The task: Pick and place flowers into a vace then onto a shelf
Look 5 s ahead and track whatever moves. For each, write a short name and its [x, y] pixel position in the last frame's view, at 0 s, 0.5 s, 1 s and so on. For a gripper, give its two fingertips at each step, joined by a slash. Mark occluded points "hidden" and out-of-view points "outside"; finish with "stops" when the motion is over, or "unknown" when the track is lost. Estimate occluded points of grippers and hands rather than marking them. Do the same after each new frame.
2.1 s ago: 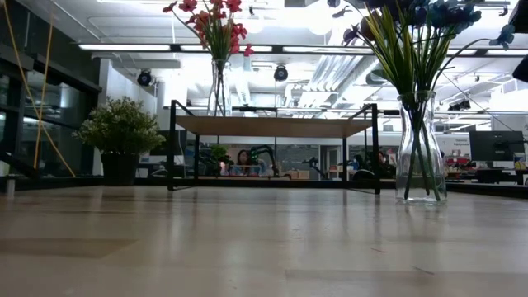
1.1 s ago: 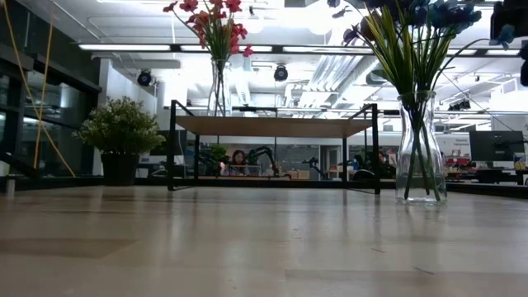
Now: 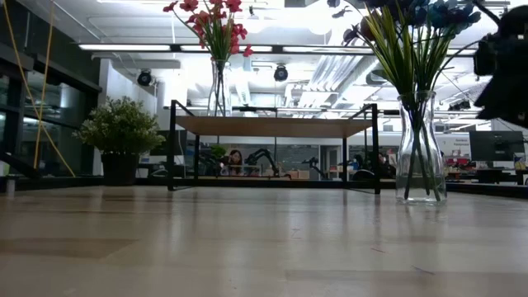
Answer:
right gripper: [475, 105]/[478, 117] [481, 120]/[483, 133] [486, 118]/[491, 125] [500, 116]/[508, 121] [506, 95]/[512, 103] [512, 87]/[514, 108] [509, 92]/[514, 112] [491, 103]/[493, 123] [484, 106]/[486, 126] [460, 105]/[464, 123] [443, 116]/[448, 132]

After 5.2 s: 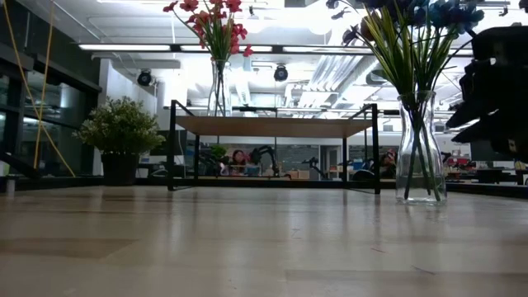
glass vase with blue flowers: [421, 97] [421, 97] [421, 97] [421, 97] [421, 97] [416, 97] [413, 97] stops
right gripper: [446, 125]/[451, 140] [454, 129]/[456, 143] [451, 123]/[453, 138] [452, 116]/[453, 135] [450, 98]/[446, 125] [448, 100]/[442, 130] [439, 109]/[436, 134] [433, 105]/[430, 129] [431, 99]/[427, 123] [428, 95]/[423, 118] [420, 99]/[418, 119]

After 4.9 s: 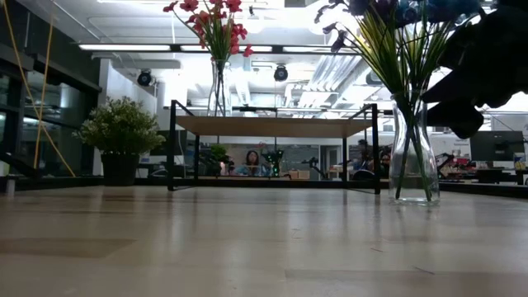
glass vase with blue flowers: [410, 97] [406, 97] [400, 97] [394, 97] [389, 97] [384, 97] [380, 97] stops
right gripper: [422, 98]/[419, 119] [414, 102]/[415, 121] [410, 107]/[411, 125] [407, 112]/[406, 128] [402, 116]/[402, 131] [398, 117]/[397, 132] [393, 119]/[393, 134] [390, 119]/[390, 134] [391, 117]/[390, 133] [393, 114]/[390, 132] [389, 113]/[387, 129]

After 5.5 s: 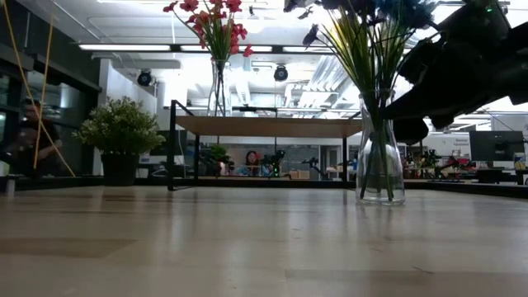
glass vase with blue flowers: [376, 97] [374, 97] [371, 97] [369, 97] [367, 97] [347, 112] [287, 165] [279, 174] stops
right gripper: [380, 114]/[382, 125] [377, 110]/[380, 123] [374, 107]/[377, 121] [372, 106]/[376, 120] [369, 106]/[373, 119] [364, 108]/[369, 116] [359, 106]/[363, 110] [355, 79]/[359, 85] [341, 33]/[345, 36] [328, 37]/[331, 28] [318, 59]/[318, 47]

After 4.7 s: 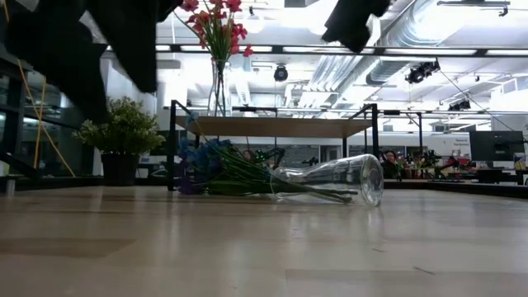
right gripper: [323, 38]/[326, 26] [315, 73]/[314, 60] [308, 108]/[301, 95] [300, 143]/[289, 130] [300, 150]/[288, 138] [300, 157]/[287, 145] [302, 161]/[289, 150] [303, 164]/[290, 152] [302, 167]/[290, 157] [296, 176]/[291, 168] [289, 186]/[292, 180]

